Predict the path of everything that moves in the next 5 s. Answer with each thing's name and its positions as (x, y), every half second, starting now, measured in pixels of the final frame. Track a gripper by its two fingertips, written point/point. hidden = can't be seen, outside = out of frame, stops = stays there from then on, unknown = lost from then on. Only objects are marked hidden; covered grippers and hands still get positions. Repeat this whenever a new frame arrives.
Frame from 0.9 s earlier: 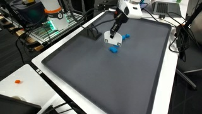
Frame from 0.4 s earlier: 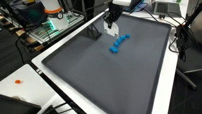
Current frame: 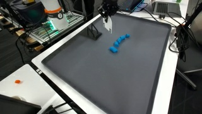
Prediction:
white dough scraper with markers: (107, 24) (104, 23) (101, 24) (99, 27) (97, 29) (96, 30) (96, 31) stops
gripper: (106, 22)/(106, 22) (103, 20)/(104, 20) (101, 22)/(102, 22) (100, 24)/(100, 24) (98, 26)/(99, 26) (97, 28)/(98, 28) (97, 28)/(98, 29) stops

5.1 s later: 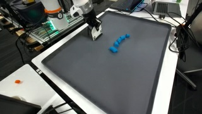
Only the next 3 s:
gripper: (97, 30)/(98, 30) (96, 30)/(98, 31) (93, 29)/(101, 31) (90, 26)/(101, 27) (86, 19)/(100, 19) (95, 4)/(111, 2) outside

